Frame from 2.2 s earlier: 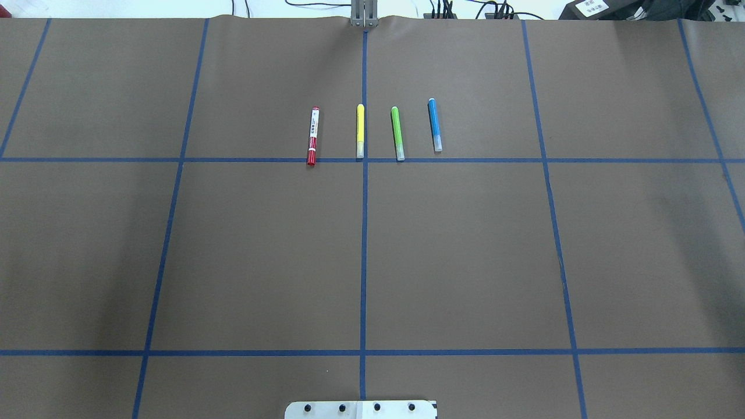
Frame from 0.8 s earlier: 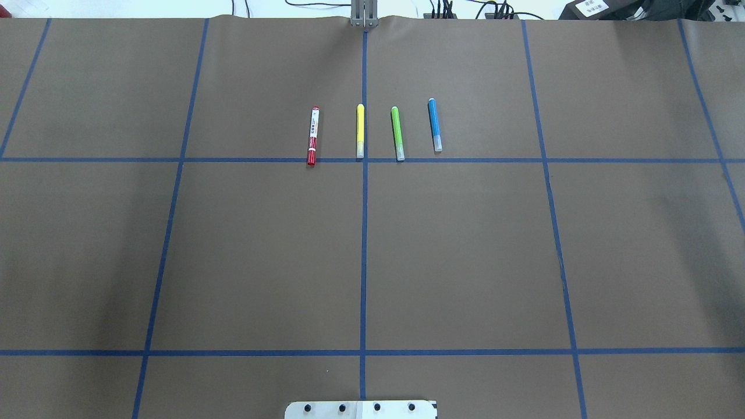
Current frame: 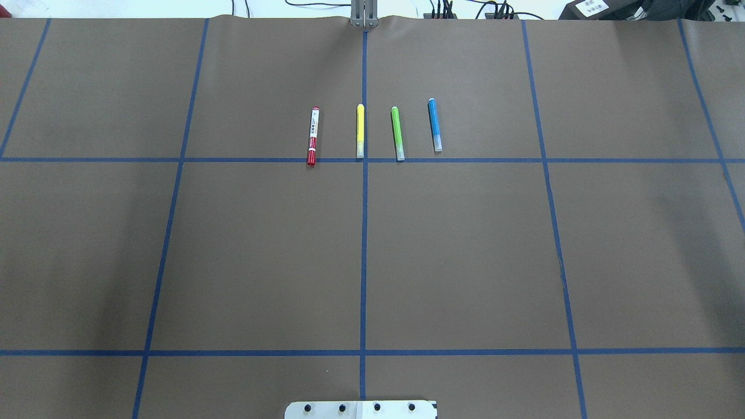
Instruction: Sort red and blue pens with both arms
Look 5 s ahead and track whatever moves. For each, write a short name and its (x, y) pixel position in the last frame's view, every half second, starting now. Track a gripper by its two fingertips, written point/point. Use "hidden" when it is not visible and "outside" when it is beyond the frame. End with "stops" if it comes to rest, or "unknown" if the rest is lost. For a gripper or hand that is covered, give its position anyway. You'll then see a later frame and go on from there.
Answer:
robot's left gripper: outside outside outside outside (13, 70)/(57, 79) (129, 75)/(173, 80) (219, 86)/(262, 88) (267, 114)/(307, 115) (287, 132)/(323, 134) (296, 140)/(326, 142) (302, 145)/(325, 147)
robot's right gripper: outside outside outside (735, 135)/outside (695, 129)/(740, 123) (672, 128)/(716, 123) (611, 103)/(655, 98) (572, 93)/(616, 91) (545, 96)/(589, 96) (535, 99)/(579, 100) (535, 100)/(578, 101)

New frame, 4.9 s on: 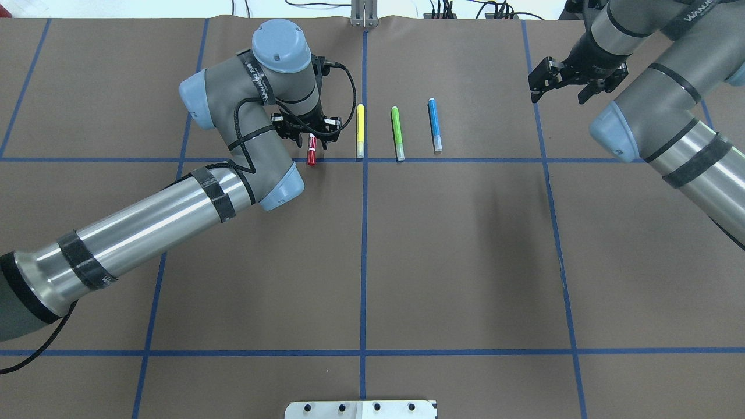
red and white marker pen: (313, 136) (313, 136) (313, 136) (313, 136) (313, 133) (305, 116) (283, 82) (260, 61) (243, 51) stops
robot's left gripper: (301, 145)/(326, 146) (303, 147)/(324, 148) (303, 148)/(322, 150) (303, 151)/(322, 152) (306, 151)/(319, 152) (305, 133)/(311, 134) (279, 98)/(287, 97) (246, 70)/(254, 69) (235, 68)/(243, 68) stops
robot's right gripper: (535, 100)/(578, 101) (535, 100)/(578, 101) (535, 100)/(578, 101) (535, 100)/(578, 101) (536, 100)/(579, 101) (533, 98)/(576, 99) (498, 96)/(541, 98) (450, 100)/(492, 101) (446, 121)/(486, 119) (439, 132)/(478, 128) (433, 132)/(471, 127)

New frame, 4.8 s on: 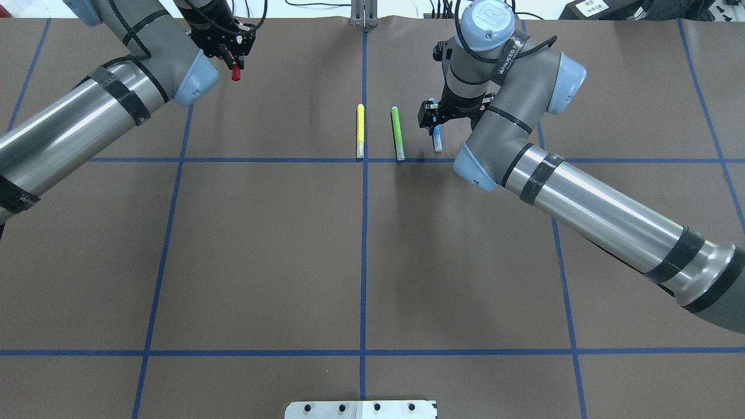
red and white marker pen: (242, 51) (242, 51) (242, 52) (240, 52) (239, 53) (233, 54) (172, 47) (91, 56) (5, 107) hidden hidden
blue pen: (435, 125) (435, 125) (436, 124) (438, 122) (439, 121) (450, 101) (510, 92) (604, 96) (702, 133) hidden hidden
robot's left gripper: (234, 69)/(241, 69) (234, 69)/(241, 68) (234, 69)/(241, 69) (232, 71)/(239, 71) (231, 71)/(239, 71) (229, 72)/(236, 72) (175, 64)/(183, 64) (81, 73)/(90, 74) outside outside outside
robot's right gripper: (434, 131)/(472, 127) (429, 133)/(467, 128) (424, 138)/(459, 133) (430, 141)/(450, 138) (437, 141)/(445, 140) (444, 120)/(452, 119) (505, 109)/(512, 107) (612, 113)/(620, 110) (729, 161)/(737, 157) outside outside

